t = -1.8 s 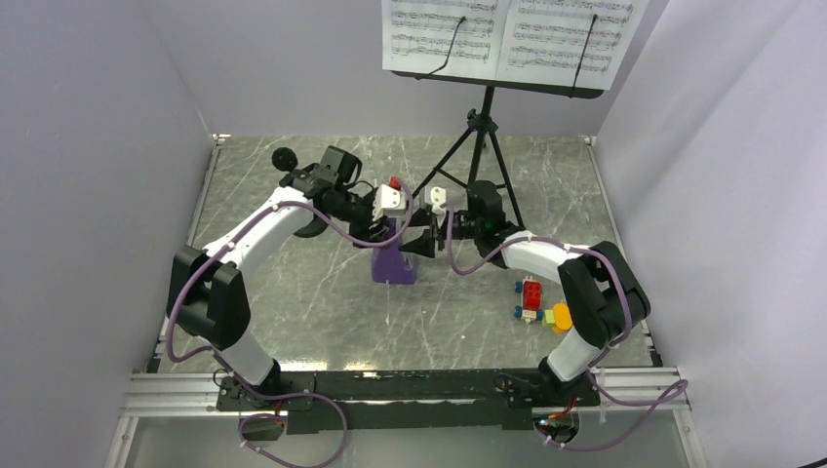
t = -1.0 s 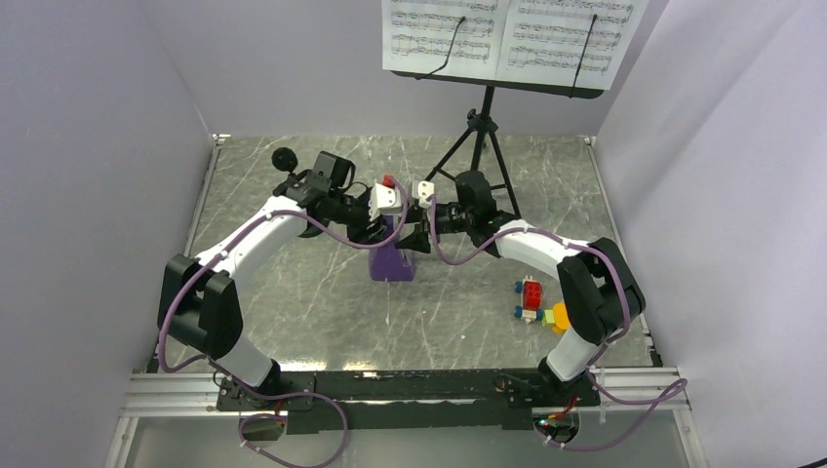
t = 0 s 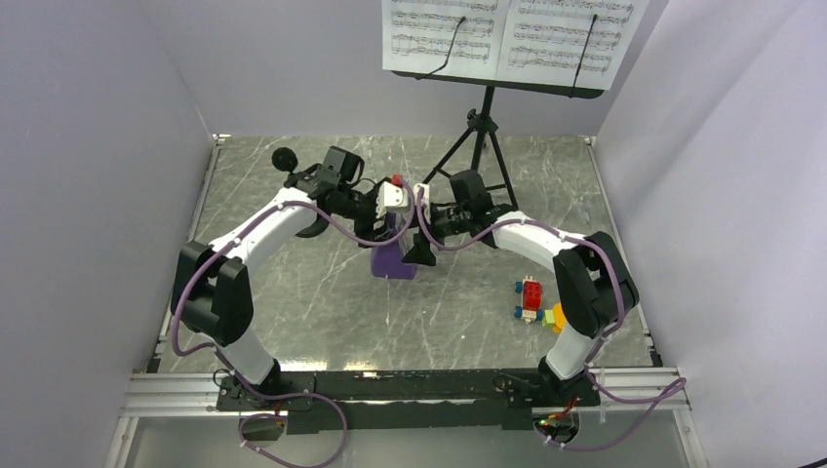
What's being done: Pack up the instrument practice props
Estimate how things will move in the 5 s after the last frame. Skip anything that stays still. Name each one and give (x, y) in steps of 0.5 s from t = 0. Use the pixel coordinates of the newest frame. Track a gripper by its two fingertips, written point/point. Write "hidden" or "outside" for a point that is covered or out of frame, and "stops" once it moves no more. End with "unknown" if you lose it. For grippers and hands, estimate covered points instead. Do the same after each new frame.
robot's left gripper: (392, 216)/(392, 244) (363, 190)/(373, 226) (359, 197)/(380, 219) (362, 194)/(384, 216) (365, 195)/(385, 218) (358, 193)/(379, 217) (354, 200)/(370, 228) (376, 199)/(384, 230) (353, 187)/(371, 214) (344, 204)/(363, 234) (343, 222)/(359, 254)
robot's right gripper: (402, 260)/(405, 228) (417, 253)/(424, 222) (411, 211)/(421, 179) (421, 229)/(429, 197) (405, 227)/(411, 193) (415, 239)/(422, 207) (412, 237)/(407, 201) (401, 243)/(387, 208) (419, 255)/(407, 221) (416, 250)/(406, 214) (407, 251)/(396, 224)

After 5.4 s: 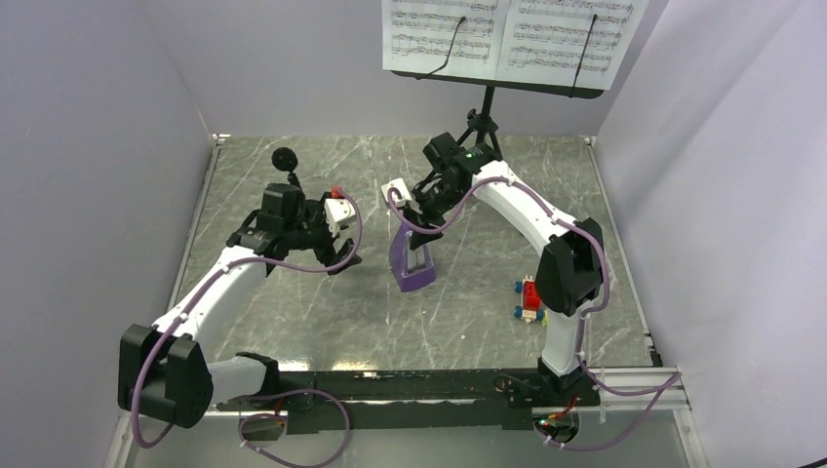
purple metronome: (411, 257) (421, 254) (430, 251) (430, 251) (431, 250) (431, 250) (425, 251) (420, 252) (420, 252) (410, 254) (388, 258)
robot's left gripper: (348, 228)/(361, 259) (369, 244)/(375, 277) (394, 248)/(399, 279) (405, 246)/(411, 275) (406, 251)/(411, 271) (403, 247)/(411, 275) (399, 196)/(409, 228) (411, 182)/(412, 216) (419, 209)/(419, 239) (419, 223)/(421, 238) (367, 227)/(369, 242)
robot's right gripper: (410, 246)/(403, 231) (432, 238)/(430, 222) (444, 238)/(444, 222) (443, 237)/(443, 221) (443, 236)/(444, 220) (443, 235)/(444, 220) (431, 246)/(433, 214) (462, 227)/(476, 195) (471, 231)/(492, 207) (468, 236)/(489, 215) (466, 232)/(486, 211)

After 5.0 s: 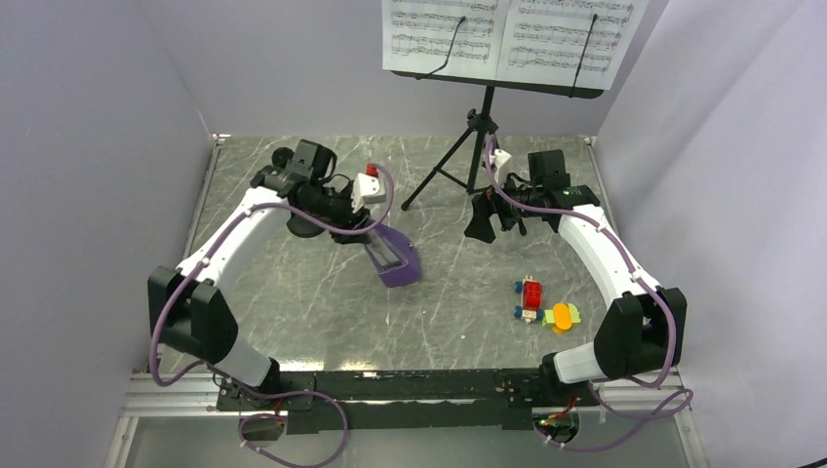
purple metronome: (392, 256) (347, 269) (310, 270) (254, 271) (219, 275) (225, 276) (218, 274) stops
sheet music page: (443, 35) (443, 35) (443, 35) (443, 35) (443, 35) (443, 35) (443, 35) (443, 35) (443, 35) (440, 35) (426, 38)
robot's left gripper: (369, 226)/(371, 241) (338, 242)/(340, 258) (279, 244)/(282, 262) (215, 241)/(219, 258) (183, 255)/(186, 272) (181, 253)/(183, 270) (188, 251)/(190, 269) (178, 199)/(193, 243) (331, 156)/(345, 192) (415, 142)/(437, 165) (444, 144)/(455, 156)
robot's right gripper: (466, 232)/(486, 211) (463, 230)/(482, 209) (459, 232)/(477, 210) (454, 229)/(471, 208) (453, 228)/(470, 207) (453, 229)/(470, 208) (450, 232)/(467, 211) (467, 228)/(487, 204) (512, 197)/(543, 184) (502, 179)/(526, 167) (499, 172)/(517, 163)

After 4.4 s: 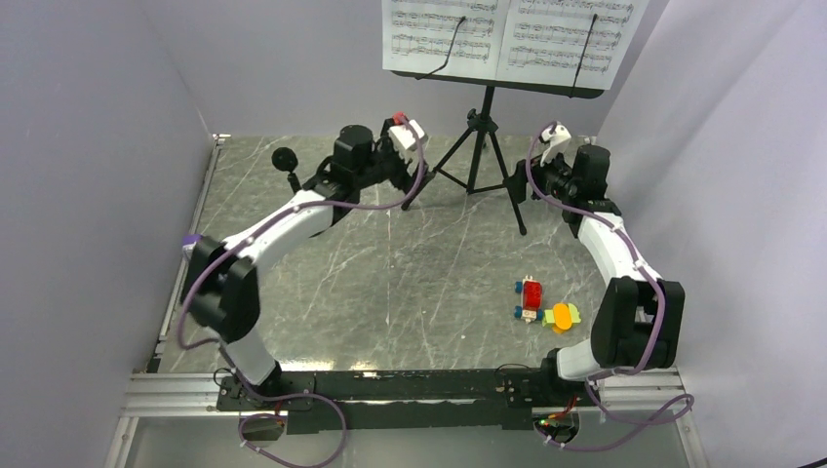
black tripod music stand: (491, 103) (480, 105) (469, 107) (451, 116) (418, 136) (404, 141) stops
sheet music page: (569, 40) (557, 41) (545, 42) (527, 52) (500, 75) (485, 82) stops
sheet music page: (443, 35) (429, 38) (415, 41) (385, 51) (331, 74) (309, 80) stops
robot's left gripper: (413, 148)/(433, 175) (440, 143)/(453, 157) (452, 157)/(452, 157) (414, 181)/(414, 181) (384, 219)/(385, 220) (378, 225)/(378, 226) (374, 230)/(374, 231) (359, 243)/(364, 268) (348, 256)/(354, 288) (366, 263)/(365, 298) (433, 208)/(429, 251)
robot's right gripper: (504, 181)/(529, 168) (499, 172)/(519, 162) (498, 172)/(503, 169) (463, 187)/(465, 184) (437, 230)/(439, 226) (431, 235)/(432, 231) (428, 242)/(430, 239) (438, 257)/(449, 232) (506, 256)/(533, 233) (545, 236)/(583, 228) (588, 135)/(648, 114)

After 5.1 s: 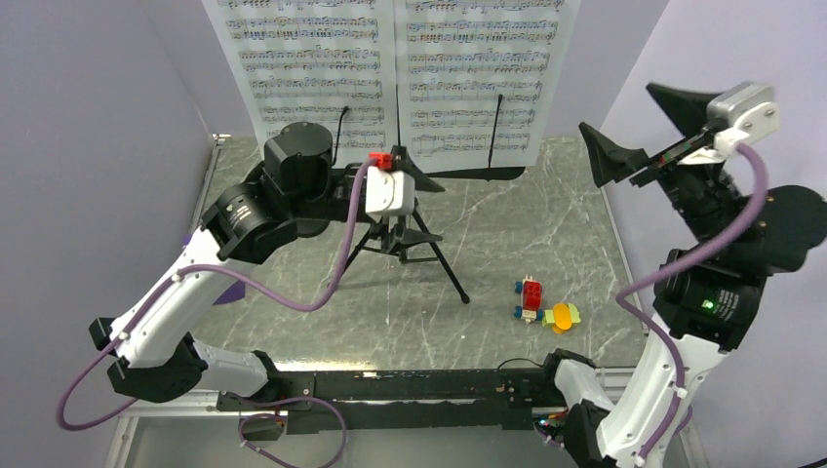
sheet music page: (481, 80) (481, 80) (481, 80) (481, 80) (481, 80) (481, 80) (483, 80) (485, 80) (514, 71) (554, 58) (617, 50)
robot's left gripper: (444, 191)/(443, 235) (459, 145)/(473, 192) (486, 167)/(497, 210) (487, 158)/(499, 202) (482, 149)/(496, 194) (477, 144)/(493, 189) (478, 127)/(496, 176) (502, 143)/(514, 191) (503, 146)/(513, 194) (501, 149)/(510, 197) (489, 148)/(499, 197)
robot's right gripper: (584, 118)/(648, 82) (581, 63)/outside (550, 44)/outside (537, 53)/outside (541, 86)/(570, 8) (541, 41)/(550, 19) (549, 24)/(549, 23) (549, 24)/(550, 23) (581, 1)/(582, 0) outside outside

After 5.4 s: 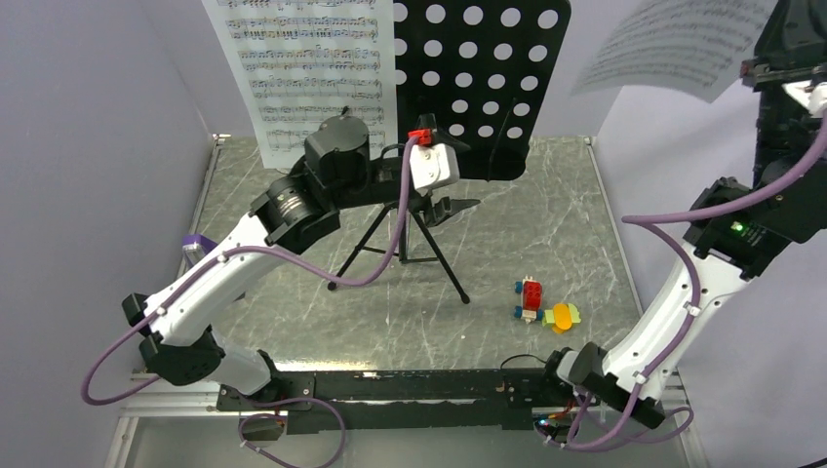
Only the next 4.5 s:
sheet music page: (675, 44) (616, 132) (580, 198) (555, 212) (548, 224) (553, 225) (557, 223) stops
robot's left gripper: (470, 149)/(480, 198) (407, 164)/(418, 219) (380, 230)/(384, 276) (356, 228)/(369, 265) (355, 242)/(371, 276) (351, 246)/(365, 281) (349, 245)/(362, 279) (349, 244)/(361, 278) (350, 243)/(362, 278) (331, 235)/(346, 272)
robot's right gripper: outside (659, 104)/(660, 104) (582, 164)/(582, 163) (569, 156)/(569, 155) (567, 182)/(567, 182) (569, 183)/(569, 183) (577, 181)/(577, 181) (577, 177)/(578, 176) (574, 180)/(592, 171) (573, 159)/(608, 148)

